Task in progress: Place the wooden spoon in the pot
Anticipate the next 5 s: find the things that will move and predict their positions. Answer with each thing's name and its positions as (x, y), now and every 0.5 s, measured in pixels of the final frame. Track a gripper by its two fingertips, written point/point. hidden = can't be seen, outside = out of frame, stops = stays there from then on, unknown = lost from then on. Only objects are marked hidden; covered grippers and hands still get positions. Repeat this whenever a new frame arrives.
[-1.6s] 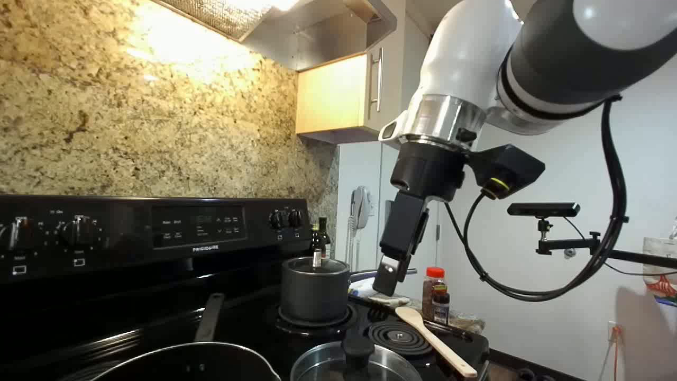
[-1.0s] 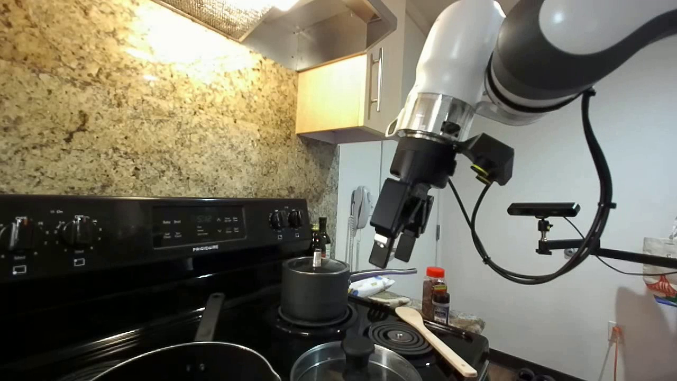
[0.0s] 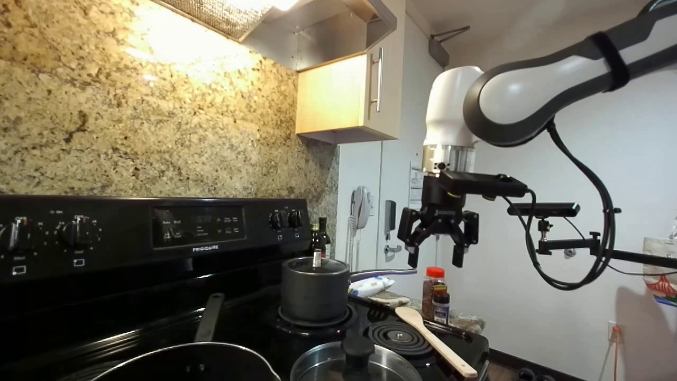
wooden spoon: (433, 340) (433, 340) (433, 340) (433, 340) (433, 340) (436, 340) (433, 332) (435, 306) (445, 284) (422, 259) (420, 256)
gripper: (456, 266)/(415, 266) (470, 303)/(425, 302) (477, 337)/(431, 331) (472, 349)/(427, 342) (476, 365)/(435, 361) (469, 365)/(448, 363) (455, 360)/(440, 359) (467, 321)/(452, 322) (478, 306)/(463, 308) (460, 275)/(449, 279) (459, 271)/(449, 275)

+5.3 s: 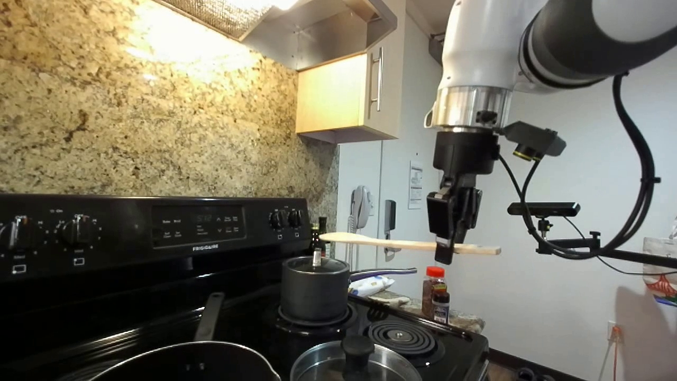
wooden spoon: (404, 244) (377, 243) (365, 246) (323, 277) (312, 291) (296, 299) (284, 308) (284, 318) (280, 337) (273, 361) (268, 370)
gripper: (451, 257)/(443, 262) (437, 253)/(433, 259) (434, 253)/(433, 258) (402, 265)/(406, 269) (396, 275)/(400, 279) (350, 269)/(351, 275) (356, 262)/(362, 267) (350, 262)/(360, 265) (329, 269)/(339, 273) (314, 321)/(325, 327) (294, 350)/(306, 359)

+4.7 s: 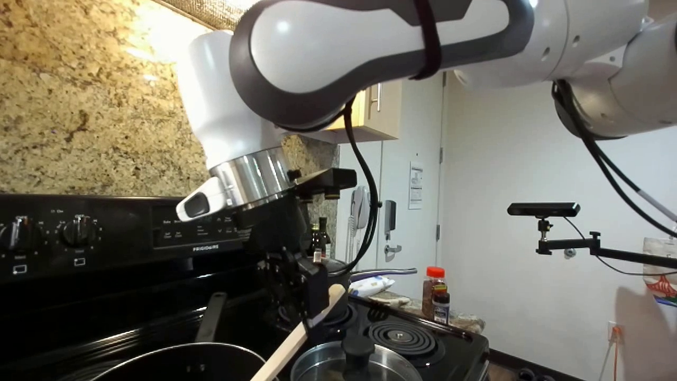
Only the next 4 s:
wooden spoon: (271, 368) (266, 371) (261, 374) stops
gripper: (308, 333)/(319, 340) (288, 353)/(301, 362) (273, 342)/(301, 362) (237, 287)/(263, 293) (247, 231)/(260, 226) (245, 215)/(240, 218) (295, 209)/(281, 219) (350, 210)/(333, 223) (371, 229)/(360, 248)

